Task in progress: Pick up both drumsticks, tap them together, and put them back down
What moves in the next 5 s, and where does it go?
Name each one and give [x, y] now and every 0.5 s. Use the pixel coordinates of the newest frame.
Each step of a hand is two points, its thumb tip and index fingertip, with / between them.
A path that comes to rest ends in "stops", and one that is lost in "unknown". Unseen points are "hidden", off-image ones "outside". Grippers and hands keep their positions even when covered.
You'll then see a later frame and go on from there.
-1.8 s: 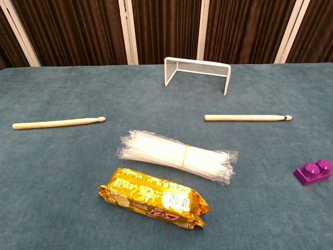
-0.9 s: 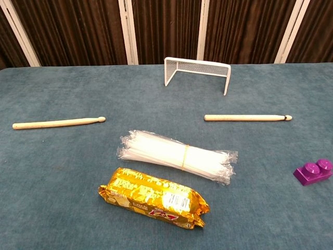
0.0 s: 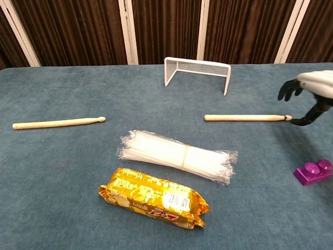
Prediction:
wooden drumstick with black band: [248, 118] [248, 118] [247, 118] [246, 117] [247, 115] [244, 103] [235, 74] [242, 34] [254, 24] [259, 19] [264, 16]
left robot hand: outside outside outside outside outside outside outside outside outside [3, 118]/[7, 107] [19, 120]/[21, 112]
right robot hand: [291, 121]/[279, 99] [270, 123]/[262, 110] [260, 123]/[255, 112] [252, 123]/[249, 114] [251, 121]/[250, 112] [249, 110]/[248, 100] [242, 83]/[241, 72] [254, 48]/[255, 36] [268, 40]/[269, 29] [273, 36]/[275, 24] [276, 32]/[278, 20]

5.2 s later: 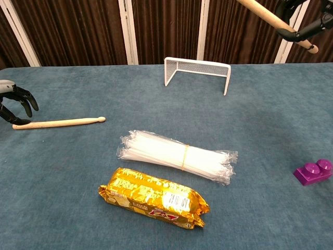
wooden drumstick with black band: [265, 15] [267, 15] [270, 14] [267, 16] [270, 15] [269, 9] [237, 0] [220, 2] [211, 3] [207, 5] [204, 8]
plain wooden drumstick: [59, 123] [59, 123] [55, 124] [51, 123] [50, 119] [47, 99] [72, 64] [104, 47] [130, 24] [150, 21] [158, 11]
left robot hand: [30, 122]/[30, 116] [40, 127]/[40, 121] [45, 129]/[40, 123] [43, 129]/[37, 124] [43, 125]/[36, 120] [42, 106]/[34, 100] [60, 74]/[53, 66] [88, 61]/[82, 51] [114, 45]/[109, 35] [134, 41]/[126, 35] [142, 33]/[134, 26]
right robot hand: [277, 31]/[279, 18] [280, 32]/[282, 19] [283, 31]/[285, 18] [282, 34]/[283, 20] [284, 32]/[286, 19] [281, 25]/[284, 13] [240, 7]/[243, 0] [230, 15]/[232, 3] [223, 18]/[225, 5] [218, 19]/[220, 7] [216, 22]/[218, 10]

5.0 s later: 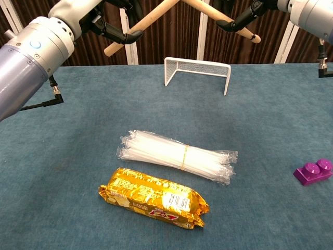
wooden drumstick with black band: [204, 8] [210, 8] [237, 37] [241, 80] [238, 108] [235, 115] [240, 122] stops
plain wooden drumstick: [158, 11] [158, 22] [96, 68] [63, 93] [60, 116] [65, 126] stops
left robot hand: [142, 33]/[134, 26] [142, 41]/[133, 34] [80, 78]/[74, 68] [48, 99]/[42, 90] [45, 120]/[40, 112] [47, 129]/[51, 114] [42, 129]/[66, 97] [15, 97]/[40, 44] outside outside outside
right robot hand: [216, 22]/[218, 10] [222, 22]/[223, 9] [248, 47]/[245, 34] [250, 87]/[247, 76] [245, 113]/[242, 104] [245, 119]/[239, 108] [256, 121]/[243, 107] [273, 98]/[266, 66] outside outside outside

